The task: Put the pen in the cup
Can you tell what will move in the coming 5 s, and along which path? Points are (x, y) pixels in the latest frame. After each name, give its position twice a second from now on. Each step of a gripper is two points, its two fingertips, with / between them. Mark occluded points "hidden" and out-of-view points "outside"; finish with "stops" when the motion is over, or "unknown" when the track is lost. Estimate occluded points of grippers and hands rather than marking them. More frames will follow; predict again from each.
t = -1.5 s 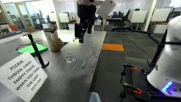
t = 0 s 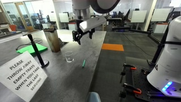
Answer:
green pen: (84, 64) (84, 64) (84, 64) (84, 64) (84, 64) (84, 64) (83, 64) (80, 60) (76, 52) (72, 46) (70, 47)
gripper: (90, 39)/(80, 44) (85, 50)/(76, 53) (85, 57)/(77, 58) (87, 60)/(78, 60) (87, 63)/(79, 64) (86, 64)/(81, 64) (84, 64)/(83, 64) (80, 60)/(79, 60) (77, 49)/(75, 49) (71, 46)/(70, 46) (70, 45)/(69, 45)

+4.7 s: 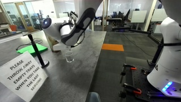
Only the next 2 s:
green pen: (71, 44) (70, 48) (70, 52) (70, 54) (69, 55)
gripper: (71, 45)/(69, 45) (70, 46)/(69, 46) (69, 48)/(68, 49) (69, 49)/(66, 50) (68, 47)/(60, 49)

